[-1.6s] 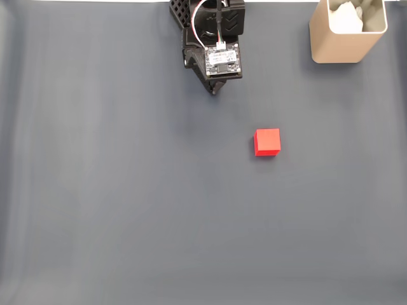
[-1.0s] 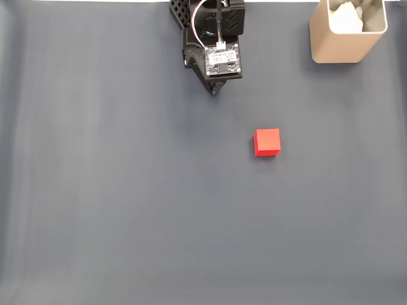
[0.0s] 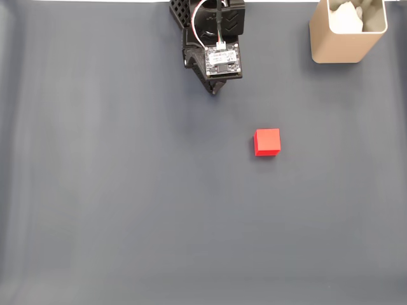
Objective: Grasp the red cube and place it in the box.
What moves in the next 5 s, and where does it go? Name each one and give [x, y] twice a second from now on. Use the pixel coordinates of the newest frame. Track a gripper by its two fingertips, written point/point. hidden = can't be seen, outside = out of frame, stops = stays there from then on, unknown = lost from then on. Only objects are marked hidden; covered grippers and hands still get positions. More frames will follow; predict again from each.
black robot gripper: [212, 94]/[216, 94] [212, 94]/[216, 94] [212, 94]/[216, 94] [212, 94]/[216, 94] [212, 93]/[215, 93] [214, 93]/[217, 93] [218, 96]/[223, 96] [223, 99]/[228, 99] [241, 99]/[253, 100] [252, 102]/[291, 98] [254, 115]/[316, 96]

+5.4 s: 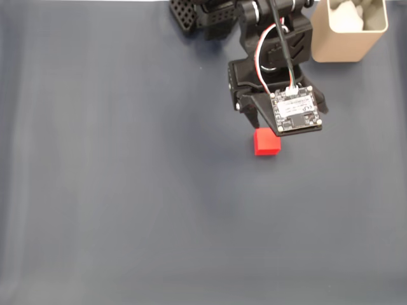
red cube: [267, 142] [267, 142] [267, 142] [267, 142] [267, 142] [268, 142] [270, 142] [270, 143] [274, 137] [293, 105] [313, 73]
black robot gripper: [257, 128]/[326, 112] [241, 137]/[307, 125] [244, 140]/[309, 125] [247, 143]/[312, 126] [250, 144]/[315, 126] [253, 144]/[318, 126] [257, 143]/[322, 125] [259, 142]/[306, 131] [263, 136]/[287, 132] [283, 106]/[305, 97] [302, 75]/[323, 62]

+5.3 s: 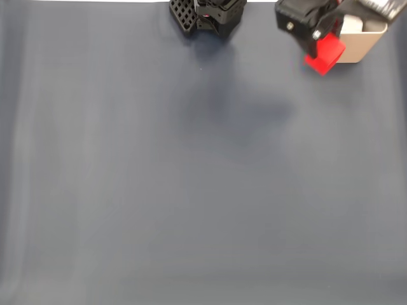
red cube: [325, 54] [341, 23] [353, 4] [360, 2] [365, 3] [354, 21] [343, 29] [340, 28] stops
black robot gripper: [314, 57]/[335, 41] [334, 26]/[348, 15] [348, 6]/[359, 0] [357, 4]/[365, 0] [362, 6]/[369, 0] [362, 9]/[371, 0] [362, 11]/[372, 0] [363, 13]/[372, 0] [342, 47]/[348, 38] [272, 95]/[277, 93] [199, 115]/[205, 116]

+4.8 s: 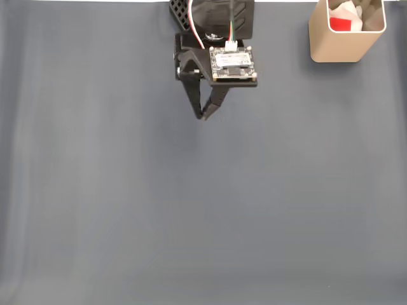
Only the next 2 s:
black robot gripper: [199, 118]/[205, 119] [200, 111]/[205, 112] [203, 103]/[207, 104] [206, 95]/[210, 96] [208, 91]/[211, 91]

